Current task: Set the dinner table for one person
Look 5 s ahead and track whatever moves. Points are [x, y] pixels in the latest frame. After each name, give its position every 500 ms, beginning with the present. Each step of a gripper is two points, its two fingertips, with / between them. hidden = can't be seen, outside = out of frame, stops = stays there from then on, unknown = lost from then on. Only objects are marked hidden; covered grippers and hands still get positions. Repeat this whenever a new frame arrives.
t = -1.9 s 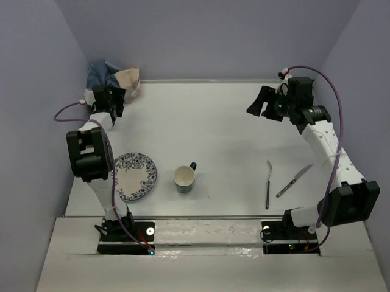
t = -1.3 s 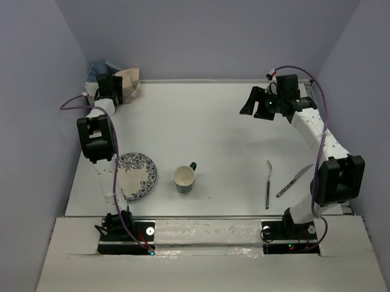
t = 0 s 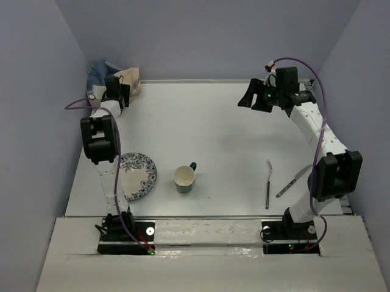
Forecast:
blue and beige striped placemat: [113, 83] [113, 83] [114, 82] [122, 80] [174, 72] [213, 82] [190, 120] [188, 117] [187, 118] [186, 119] [202, 80]
robot's left gripper: [128, 99]/[128, 88] [119, 116]/[118, 99] [120, 108]/[119, 95] [129, 86]/[129, 86] [180, 20]/[180, 20] [185, 7]/[185, 7] [176, 76]/[176, 76] [172, 67]/[172, 67] [166, 74]/[166, 74] [164, 73]/[164, 73] [163, 35]/[163, 35]
robot's right gripper: [238, 104]/[251, 107] [239, 107]/[252, 110] [240, 108]/[252, 111] [237, 105]/[252, 108] [234, 82]/[248, 85] [233, 77]/[248, 80] [213, 123]/[225, 126] [193, 147]/[206, 148] [186, 144]/[197, 144] [192, 146]/[192, 146] [243, 54]/[243, 54]

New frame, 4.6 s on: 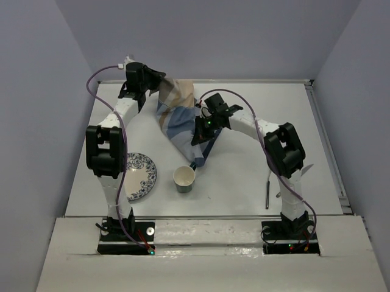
blue and beige striped placemat: [186, 119] [202, 85] [199, 112] [197, 128] [197, 128] [197, 128] [196, 128] [195, 126] [199, 120] [206, 115] [204, 120]
robot's left gripper: [164, 73]/[164, 73] [163, 28]/[163, 28] [132, 101]/[137, 86] [187, 74]/[196, 72] [187, 100]/[195, 99] [195, 100]/[203, 98] [197, 101]/[197, 101] [192, 90]/[192, 90] [160, 83]/[160, 83] [162, 123]/[162, 123] [161, 139]/[161, 139]
robot's right gripper: [193, 143]/[193, 143] [247, 49]/[247, 49] [212, 153]/[220, 146] [228, 138]/[228, 138] [226, 147]/[229, 146] [225, 151]/[228, 151] [224, 153]/[229, 153] [225, 157]/[238, 158] [232, 128]/[232, 128] [248, 95]/[260, 99] [246, 129]/[258, 133]

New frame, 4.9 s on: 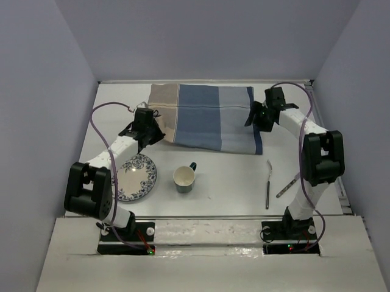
dark green mug: [185, 178] [185, 178] [185, 178] [185, 178] [185, 178] [185, 178] [187, 171] [208, 108] [249, 86] [250, 92] [249, 91]
robot's left gripper: [163, 135]/[163, 135] [147, 142]/[161, 132] [143, 135]/[158, 126] [149, 130]/[164, 123] [146, 128]/[163, 122] [145, 129]/[162, 124] [142, 127]/[160, 121] [141, 122]/[160, 117] stops
robot's right gripper: [246, 125]/[257, 129] [249, 123]/[261, 127] [254, 124]/[255, 124] [265, 118]/[271, 122] [212, 123]/[224, 123] [192, 168]/[202, 162] [193, 175]/[193, 175] [203, 111]/[203, 111] [260, 84]/[260, 84] [260, 91]/[260, 91] [260, 91]/[260, 91]

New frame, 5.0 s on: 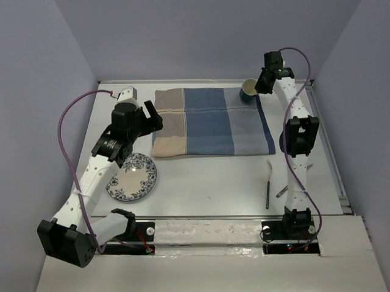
blue floral plate: [130, 176] [130, 176] [130, 176] [130, 176] [130, 177] [132, 176] [184, 99] [204, 115] [206, 118] stops
robot's left gripper: [142, 123]/[161, 118] [143, 123]/[161, 117] [141, 116]/[160, 110] [123, 102]/[144, 93] [125, 114]/[145, 106] [118, 104]/[140, 97] [125, 100]/[146, 94] [131, 105]/[152, 100] [132, 108]/[153, 105] [145, 118]/[167, 119] [155, 124]/[175, 126]
robot's right gripper: [260, 90]/[260, 90] [258, 89]/[264, 93] [249, 80]/[260, 86] [158, 158]/[168, 157] [151, 171]/[158, 172] [150, 173]/[150, 173] [207, 105]/[207, 105] [222, 120]/[222, 120] [228, 127]/[239, 133] [262, 177]/[272, 183] [268, 183]/[273, 185]

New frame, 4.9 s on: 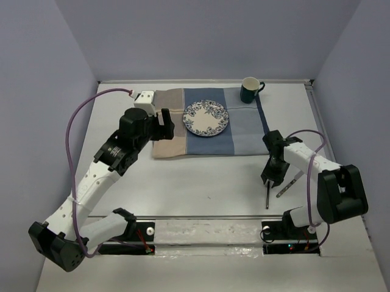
dark-handled fork: [269, 184] [266, 178] [234, 140] [213, 123] [205, 122] [179, 115] [171, 119] stops
table knife: [295, 180] [295, 180] [295, 180] [295, 180] [295, 180] [295, 180] [295, 180] [295, 180] [295, 180] [296, 181] [284, 122]
robot's left gripper: [153, 123]/[174, 124] [163, 127]/[181, 129] [203, 140]/[216, 145] [209, 131]/[221, 134] [210, 130]/[211, 130] [180, 120]/[181, 120] [170, 130]/[172, 130] [166, 128]/[174, 128] [162, 114]/[181, 112] [166, 121]/[186, 121] [163, 122]/[183, 122]
robot's right gripper: [267, 183]/[273, 186] [270, 179]/[270, 179] [235, 124]/[235, 124] [212, 118]/[212, 118] [209, 118]/[209, 118] [222, 121]/[230, 125] [235, 147]/[246, 151] [260, 158]/[274, 166] [286, 175]/[297, 184] [289, 188]/[292, 191] [293, 135]/[293, 135]

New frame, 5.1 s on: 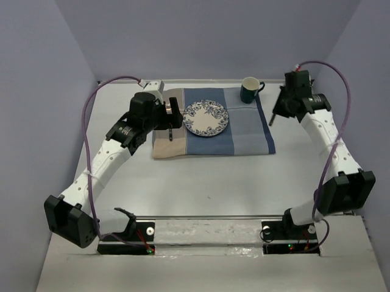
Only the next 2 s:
table knife: [280, 102] [243, 111] [238, 114] [239, 118] [239, 118]
robot's left gripper: [162, 117]/[182, 117] [158, 110]/[179, 108] [157, 112]/[178, 110] [158, 112]/[178, 110] [156, 105]/[177, 103]
robot's right gripper: [277, 111]/[277, 111] [242, 121]/[242, 121] [239, 125]/[239, 125] [238, 128]/[245, 128] [235, 110]/[246, 112]

